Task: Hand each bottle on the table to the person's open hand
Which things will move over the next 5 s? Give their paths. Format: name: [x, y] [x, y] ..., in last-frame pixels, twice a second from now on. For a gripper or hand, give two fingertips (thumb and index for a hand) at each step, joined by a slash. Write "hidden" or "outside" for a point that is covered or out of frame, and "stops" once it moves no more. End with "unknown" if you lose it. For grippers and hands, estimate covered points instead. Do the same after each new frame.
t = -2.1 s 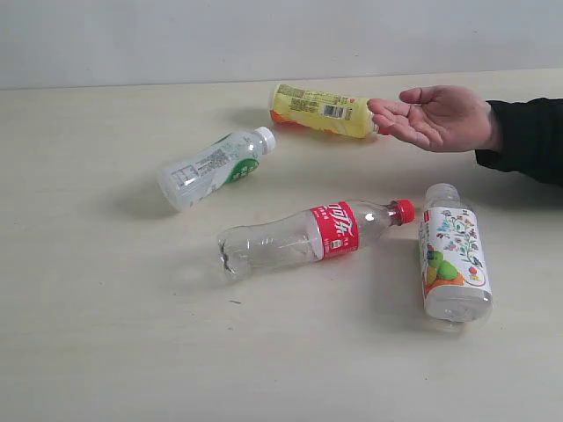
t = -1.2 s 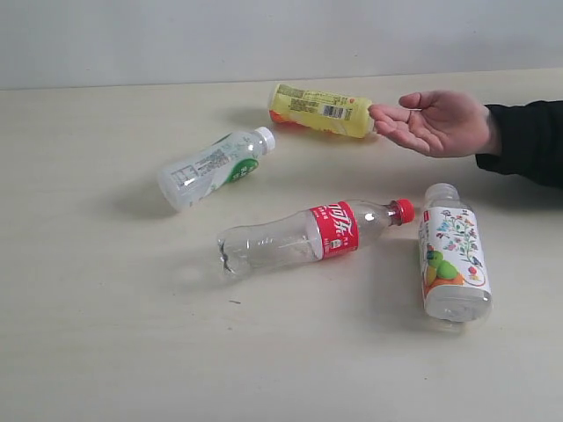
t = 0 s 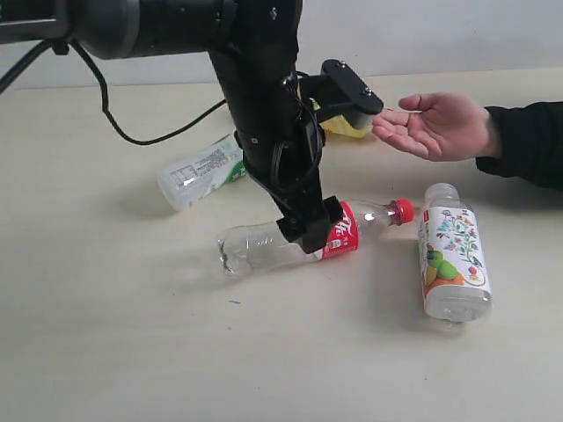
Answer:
clear cola bottle with red label: [312, 236] [312, 236] [312, 236] [311, 247] [303, 224] [384, 174] [428, 113] [433, 112] [424, 120] [427, 120] [430, 121]
person's hand: [399, 103]/[369, 111] [399, 103]/[367, 113] [399, 103]/[366, 113] [399, 103]/[366, 113] [399, 105]/[366, 113] [399, 105]/[367, 113] [400, 105]/[368, 114] [403, 104]/[370, 116] [409, 101]/[374, 119] [410, 101]/[377, 118] [411, 101]/[381, 117]
robot's left gripper: [299, 190]/[332, 262] [301, 222]/[329, 292] [300, 243]/[326, 312] [299, 265]/[310, 296] [290, 245]/[305, 276] [375, 222]/[421, 236] [492, 132]/[535, 106] [469, 143]/[501, 116] [466, 153]/[496, 127] [464, 154]/[500, 119] [459, 159]/[507, 115]

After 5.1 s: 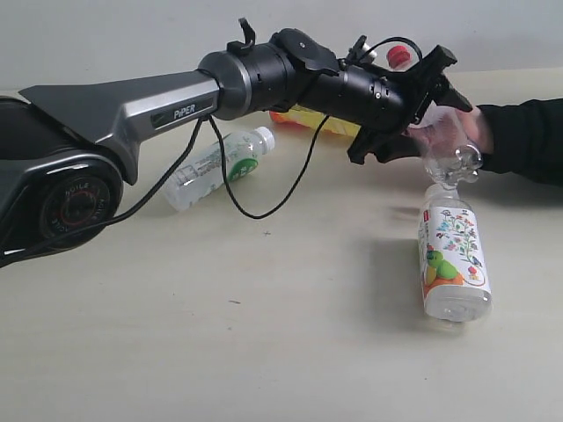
clear cola bottle with red label: [430, 121] [430, 121] [430, 121] [441, 116] hidden hidden hidden hidden hidden hidden hidden
person's hand: [412, 101]/[382, 117] [412, 100]/[383, 117] [413, 99]/[385, 117] [428, 90]/[392, 109] outside outside outside [389, 95]/[366, 92] [388, 103]/[364, 101] [388, 106]/[364, 105] [387, 108]/[364, 107]
robot's left gripper: [460, 160]/[508, 116] [463, 168]/[532, 117] [445, 177]/[521, 139] [434, 146]/[490, 129] [379, 125]/[380, 125] [279, 140]/[280, 141] [187, 85]/[188, 85] [164, 60]/[164, 60] [165, 69]/[185, 86] [188, 120]/[227, 155] [204, 147]/[240, 180]

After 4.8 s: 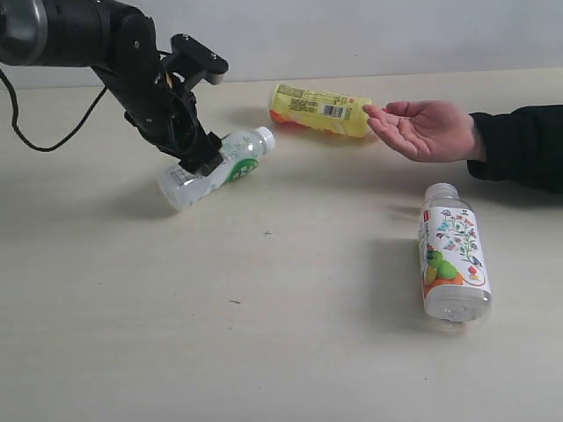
white bottle with green label: [215, 168] [208, 163] [207, 163] [200, 128] [281, 111] [384, 101] [441, 100] [429, 114] [417, 127] [420, 129] [422, 128]
person's hand: [386, 108]/[363, 107] [387, 108]/[365, 107] [388, 110]/[366, 109] [390, 111]/[366, 113] [392, 113]/[366, 117] [393, 114]/[367, 121] [396, 114]/[367, 124] [400, 113]/[368, 126] [405, 111]/[369, 127] [410, 108]/[372, 127] [417, 105]/[376, 127]
robot's left gripper: [198, 141]/[234, 176] [206, 157]/[239, 189] [209, 169]/[236, 195] [200, 143]/[235, 163] [264, 129]/[315, 144] [440, 132]/[517, 127] [448, 153]/[501, 125] [442, 173]/[489, 143] [439, 170]/[500, 128] [435, 174]/[504, 129] [434, 176]/[509, 134]

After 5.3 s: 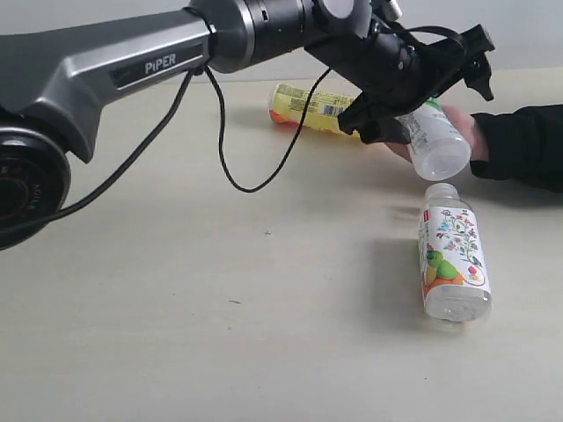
white bottle with green label: [423, 127] [489, 80] hidden hidden hidden hidden hidden hidden hidden hidden hidden
person's hand: [421, 104]/[378, 127] [464, 44]/[426, 56] outside outside [405, 98]/[379, 96] [397, 112]/[375, 109] [397, 114]/[376, 115] [400, 113]/[379, 117] [401, 112]/[381, 120] [400, 111]/[382, 121] [401, 109]/[381, 115]
robot's left gripper: [442, 152]/[528, 109] [410, 108]/[480, 103] [386, 134]/[386, 135] [329, 180]/[329, 180] [341, 173]/[341, 173] [341, 171]/[341, 171] [359, 132]/[360, 133] [375, 133]/[375, 133] [398, 132]/[398, 132] [380, 134]/[380, 134] [343, 127]/[344, 127]

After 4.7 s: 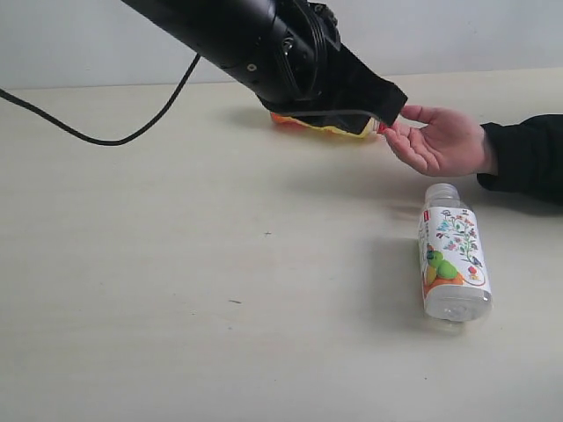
clear bottle with fruit and flower label: [453, 256] [453, 256] [453, 256] [453, 256] [453, 256] [453, 256] [453, 257] [457, 242] [480, 160] [455, 68] [442, 115]
robot's left gripper: [385, 136]/[386, 136] [270, 142]/[271, 142] [149, 195]/[149, 195] [89, 236]/[89, 237] stops
robot's right gripper: outside outside outside [536, 130]/[541, 130] [450, 201]/[525, 217] [417, 201]/[492, 208] [404, 245]/[473, 254] [415, 257]/[471, 264] [443, 196]/[505, 193] [417, 63]/[471, 56] [412, 120]/[459, 113]

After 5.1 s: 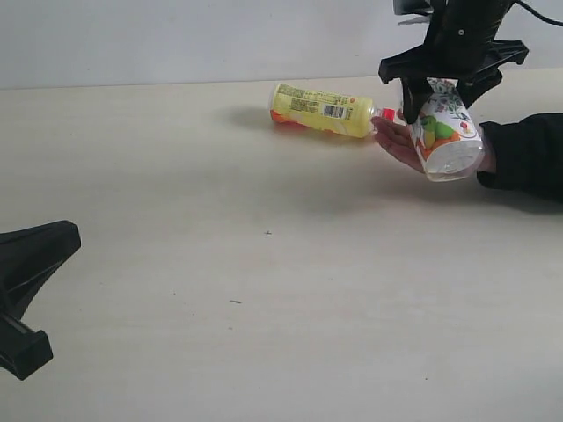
person's hand: [398, 113]/[372, 120] [405, 105]/[375, 120] outside outside outside outside outside [406, 136]/[376, 143] [401, 138]/[373, 144] stops
robot's right gripper: [407, 120]/[454, 114] [392, 132]/[447, 125] [401, 81]/[467, 72] [411, 29]/[480, 15] [395, 15]/[461, 5] [388, 13]/[454, 4] [388, 13]/[454, 4] [390, 18]/outside [384, 46]/[426, 10] [339, 60]/[369, 18] [318, 100]/[339, 61]

